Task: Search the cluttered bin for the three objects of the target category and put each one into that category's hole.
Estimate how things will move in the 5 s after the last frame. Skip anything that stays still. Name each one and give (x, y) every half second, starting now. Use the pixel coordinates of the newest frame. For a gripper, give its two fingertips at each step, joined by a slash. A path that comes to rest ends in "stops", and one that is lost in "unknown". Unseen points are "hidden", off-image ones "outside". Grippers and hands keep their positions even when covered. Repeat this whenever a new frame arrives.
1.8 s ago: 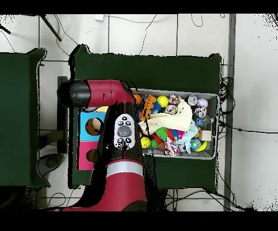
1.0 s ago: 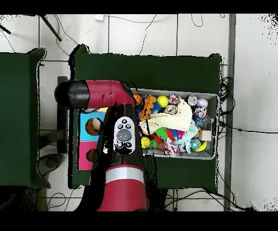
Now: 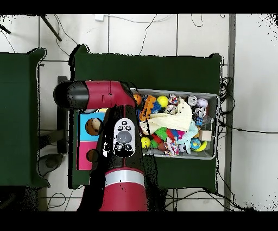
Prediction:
gripper: (95, 95)/(95, 95) (94, 95)/(94, 95) (95, 95)/(95, 95) (95, 96)/(95, 96) (97, 97)/(97, 97) (97, 97)/(97, 97) (96, 98)/(96, 98) (96, 99)/(96, 99) (96, 99)/(96, 99) (96, 99)/(96, 99) (90, 100)/(99, 98)

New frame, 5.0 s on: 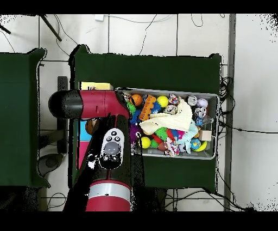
gripper: (90, 100)/(99, 98) (90, 100)/(99, 98) (87, 102)/(96, 100) (84, 98)/(94, 97) (83, 98)/(93, 96) (89, 97)/(89, 97) (89, 97)/(89, 97) (94, 101)/(94, 101) (98, 107)/(98, 107) (96, 109)/(96, 109) (91, 109)/(91, 109)

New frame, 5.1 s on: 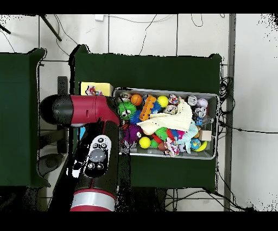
gripper: (91, 109)/(91, 109) (90, 105)/(90, 105) (87, 99)/(87, 99) (91, 94)/(91, 94) (95, 92)/(95, 92) (96, 92)/(96, 92) (97, 94)/(97, 94) (98, 95)/(98, 95) (98, 95)/(98, 95) (95, 94)/(95, 94) (94, 92)/(94, 92)

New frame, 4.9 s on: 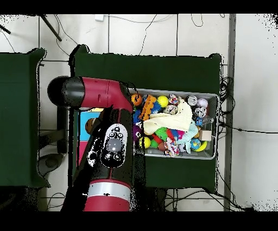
gripper: (94, 92)/(94, 92) (98, 90)/(98, 90) stops

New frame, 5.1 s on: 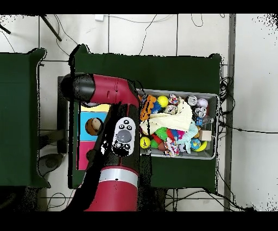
gripper: (99, 90)/(99, 90) (99, 90)/(99, 90) (99, 90)/(99, 90) (99, 90)/(99, 90) (100, 90)/(100, 90) (99, 90)/(99, 90) (98, 93)/(98, 93) (100, 99)/(100, 99) (100, 98)/(100, 98) (99, 99)/(99, 99) (96, 100)/(96, 100)

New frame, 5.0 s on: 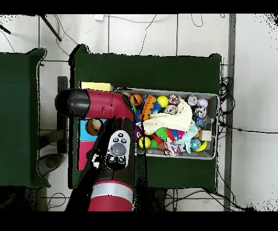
gripper: (96, 100)/(96, 100) (98, 96)/(98, 96) (113, 88)/(113, 88) (123, 83)/(123, 83) (118, 77)/(128, 80) (126, 73)/(137, 77) (143, 77)/(153, 81) (157, 89)/(166, 93) (163, 99)/(172, 102) (160, 109)/(169, 112) (157, 114)/(166, 117)

